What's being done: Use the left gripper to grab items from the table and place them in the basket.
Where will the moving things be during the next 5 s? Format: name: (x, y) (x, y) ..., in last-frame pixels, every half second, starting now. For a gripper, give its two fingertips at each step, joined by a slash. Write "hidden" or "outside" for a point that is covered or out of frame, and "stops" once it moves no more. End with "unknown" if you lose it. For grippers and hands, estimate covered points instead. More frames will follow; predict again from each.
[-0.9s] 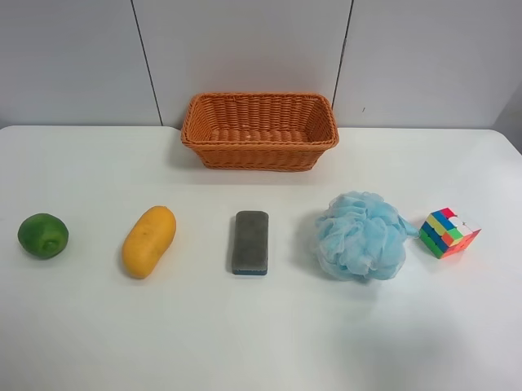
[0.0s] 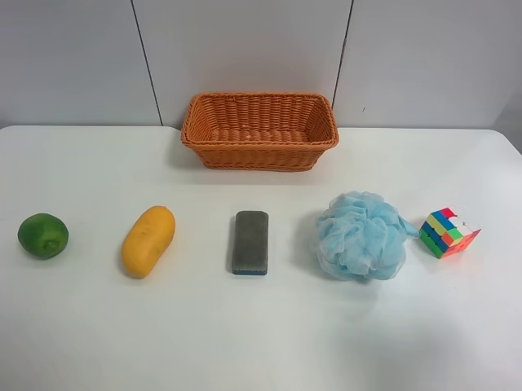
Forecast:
yellow mango: (148, 241) (148, 241) (148, 241) (148, 241) (148, 241) (147, 242) (143, 234) (155, 163) (185, 101) (223, 99) (236, 124)
black left gripper: outside outside (0, 169)/(66, 173) (35, 189)/(101, 194) (95, 224)/(159, 229) (123, 241)/(175, 246) (123, 234)/(168, 241) (133, 163)/(182, 168) (166, 100)/(212, 103) (208, 97)/(246, 98) (220, 121)/(257, 122)

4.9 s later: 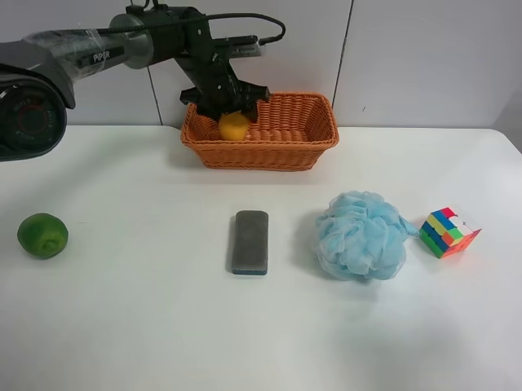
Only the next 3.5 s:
yellow mango: (235, 123) (244, 130) stops
black left gripper: (221, 121)/(255, 122) (216, 122)/(266, 121) (169, 72)/(230, 74) (101, 102)/(170, 113) (8, 215)/(48, 215) outside outside outside

